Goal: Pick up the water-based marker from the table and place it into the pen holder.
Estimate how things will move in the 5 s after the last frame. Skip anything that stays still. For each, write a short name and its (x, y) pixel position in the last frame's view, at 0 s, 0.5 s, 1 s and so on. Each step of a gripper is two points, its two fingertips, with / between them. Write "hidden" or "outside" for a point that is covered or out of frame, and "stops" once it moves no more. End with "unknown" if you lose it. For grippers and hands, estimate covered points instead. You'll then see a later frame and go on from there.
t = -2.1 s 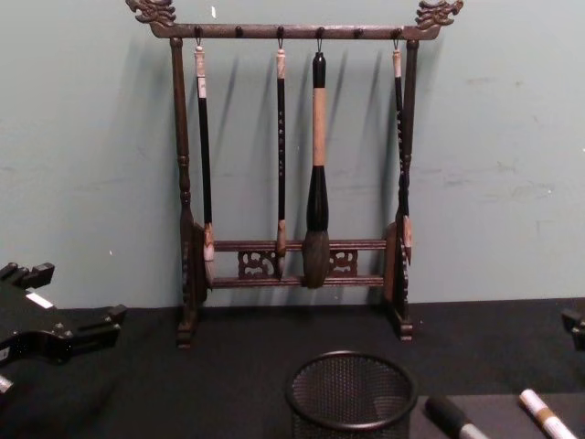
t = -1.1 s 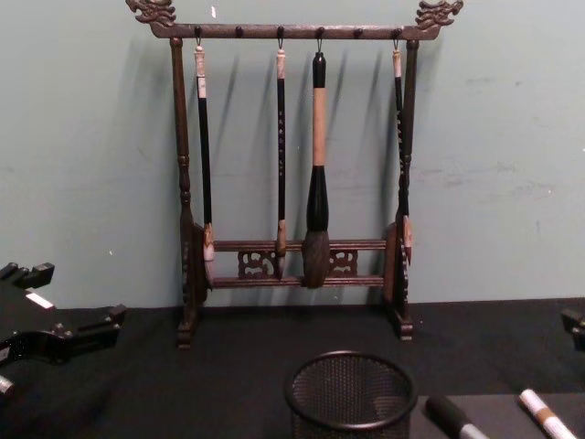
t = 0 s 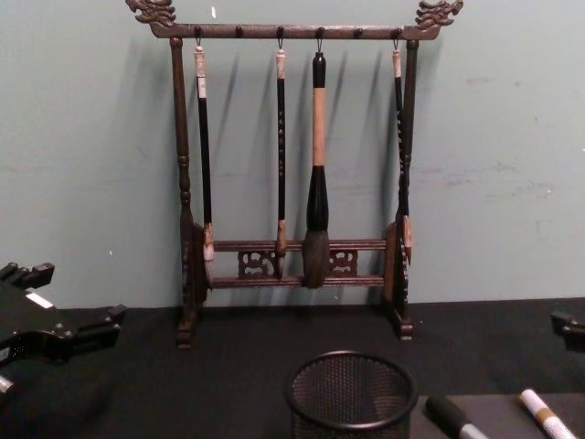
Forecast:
white marker with gold band: (566, 437) (566, 437) (566, 437) (566, 437) (566, 437) (566, 437) (566, 437) (553, 437) (554, 437) (563, 437) (567, 427)
robot's right gripper: (560, 321)/outside (547, 350)/outside (527, 388)/outside (527, 413)/outside (525, 427)/outside (521, 436)/(583, 407) outside outside (530, 437)/(574, 417) (547, 430)/(562, 424) (549, 430)/(561, 424)

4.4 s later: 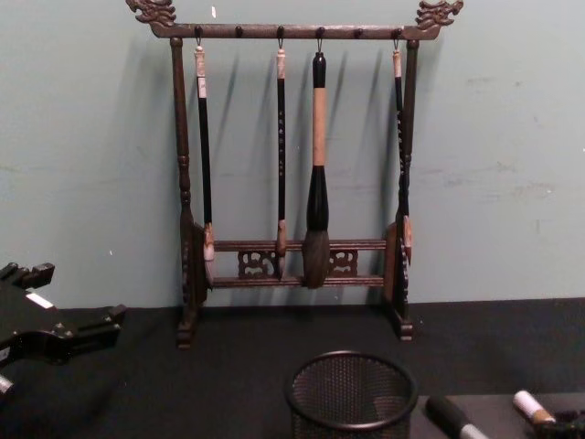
white marker with gold band: (562, 437) (569, 437) (562, 385) (524, 292) (433, 234) (369, 250) (337, 281) (329, 302) (325, 316) (322, 340) (324, 390)
robot's right gripper: (544, 431)/(564, 422) (549, 430)/(561, 424) (540, 392)/(552, 387) (501, 260)/(514, 255) (405, 198)/(418, 195) (342, 210)/(355, 207) (310, 252)/(323, 249) (306, 271)/(319, 267) (301, 285)/(314, 282) (296, 297)/(309, 293) (285, 297)/(316, 288)

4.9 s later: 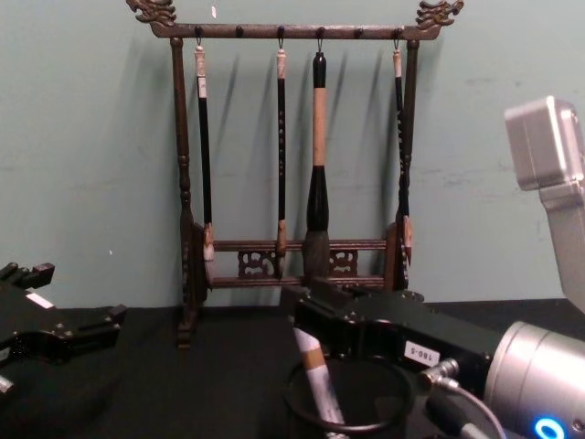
robot's right gripper: (289, 297)/(313, 289) (271, 300)/(328, 283) (306, 268)/(372, 251) (414, 252)/(476, 235) (455, 349)/(516, 322) (448, 402)/(506, 371) (436, 425)/(492, 390) (432, 437)/(487, 401) outside/(488, 411) outside/(490, 417) outside/(489, 417)

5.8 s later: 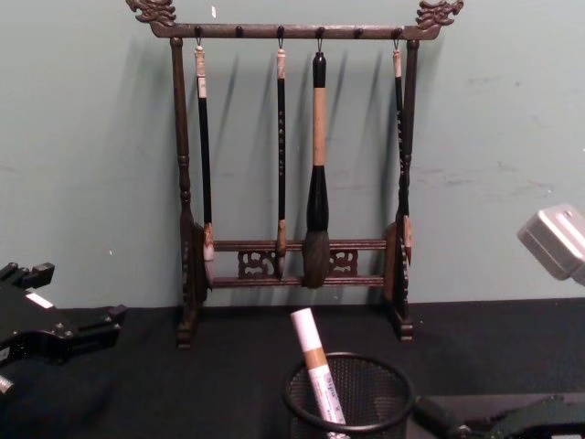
gray marker with black cap: (470, 437) (471, 420) (451, 297) (405, 301) (359, 305) (330, 316) (331, 328) (331, 360) (335, 382) (336, 389) (336, 390)
robot's right gripper: (458, 437)/(471, 429) (454, 412)/(466, 405) (425, 281)/(438, 276) (359, 232)/(374, 228) (314, 265)/(328, 260) (303, 292)/(318, 286) (305, 304)/(319, 299) (304, 304)/(320, 298) (285, 307)/(332, 290) (284, 309)/(350, 286) (366, 231)/(430, 216)

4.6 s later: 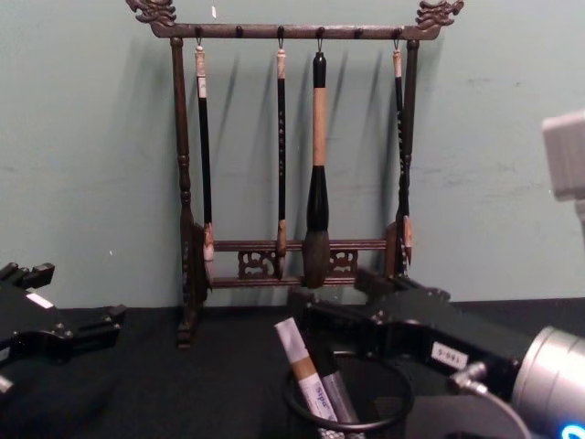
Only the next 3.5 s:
robot's right gripper: (292, 301)/(358, 279) (393, 222)/(457, 209) (481, 270)/(549, 252) (490, 335)/(557, 307) stops

